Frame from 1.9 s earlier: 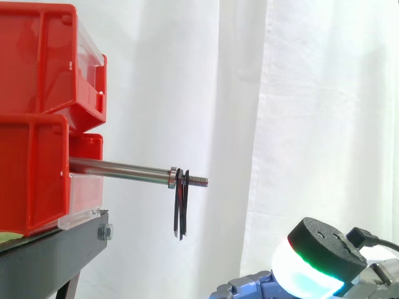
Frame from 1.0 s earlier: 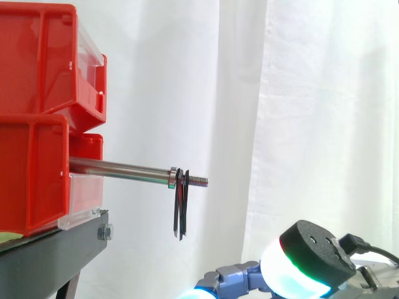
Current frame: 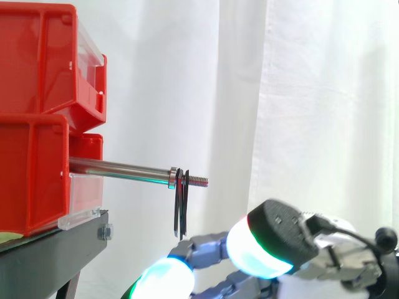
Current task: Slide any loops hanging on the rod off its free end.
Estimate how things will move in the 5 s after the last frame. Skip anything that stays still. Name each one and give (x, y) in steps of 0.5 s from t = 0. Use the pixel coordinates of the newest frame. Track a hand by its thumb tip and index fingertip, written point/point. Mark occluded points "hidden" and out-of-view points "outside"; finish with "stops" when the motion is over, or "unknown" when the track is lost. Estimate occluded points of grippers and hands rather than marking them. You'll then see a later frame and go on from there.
thin black loop: (177, 202) (177, 202) (177, 202) (179, 203) (181, 203) (183, 203) (186, 202) (188, 202) (191, 201) (193, 198) (208, 200)
thin black loop: (181, 205) (181, 205) (181, 205) (182, 205) (184, 205) (185, 204) (188, 203) (191, 203) (195, 202) (196, 199) (211, 200)
thin black loop: (186, 203) (186, 203) (186, 203) (187, 203) (187, 203) (188, 203) (192, 202) (195, 202) (199, 201) (201, 197) (216, 199)
robot hand with glowing fingertips: (238, 264)/(178, 263) (204, 267)/(143, 268) (209, 249)/(152, 248) (209, 246)/(160, 241) (210, 242)/(168, 234) (211, 239)/(176, 227) (210, 234)/(184, 225) (209, 230)/(191, 223) (208, 226)/(199, 222) (207, 220)/(201, 217) (229, 217)/(224, 214)

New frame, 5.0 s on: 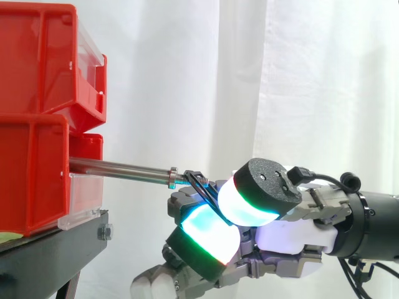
thin black loop: (208, 200) (241, 182) (250, 182) (246, 183) (237, 188) (228, 232) (224, 264) hidden hidden hidden hidden
thin black loop: (211, 200) (246, 180) (266, 182) (264, 181) (256, 173) (262, 177) (269, 180) (273, 179) (275, 179) (277, 179) (280, 183)
thin black loop: (216, 199) (252, 176) (271, 181) (271, 178) (261, 168) (258, 170) (257, 170) (255, 169) (253, 171) (252, 173) (254, 174)
robot hand with glowing fingertips: (229, 217)/(224, 214) (268, 192)/(262, 191) (286, 196)/(273, 187) (283, 190)/(268, 179) (276, 175)/(265, 175) (278, 175)/(264, 172) (279, 176)/(264, 171) (277, 172)/(265, 170) (275, 168)/(265, 170) (274, 164)/(266, 169) (273, 165)/(266, 169)

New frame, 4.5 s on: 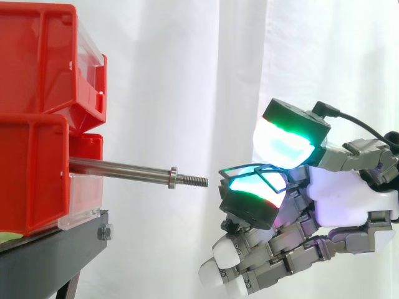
thin black loop: (277, 179) (280, 183) (283, 187) (286, 191) (288, 194) (290, 197) (291, 200) (292, 202) (295, 205) (328, 213) (369, 211)
thin black loop: (252, 173) (254, 174) (255, 175) (257, 177) (257, 177) (258, 178) (258, 178) (260, 179) (260, 183) (292, 194) (332, 190)
robot hand with glowing fingertips: (274, 164)/(266, 169) (273, 165)/(266, 169) (272, 166)/(266, 169) (271, 166)/(266, 169) (271, 165)/(266, 169) (271, 163)/(266, 168) (271, 163)/(266, 168) (273, 169)/(266, 171) (273, 173)/(267, 173) (300, 181)/(295, 182) (339, 176)/(333, 179)

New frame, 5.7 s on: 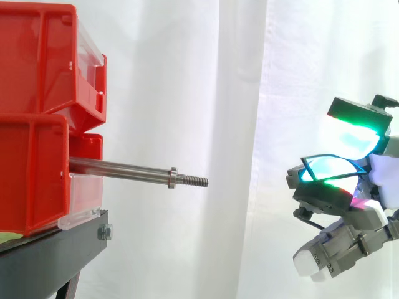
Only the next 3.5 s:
thin black loop: (332, 168) (325, 160) (325, 160) (325, 160) (327, 158) stops
robot hand with glowing fingertips: (342, 156)/(335, 159) (338, 151)/(330, 152) (338, 150)/(330, 152) (337, 150)/(329, 152) stops

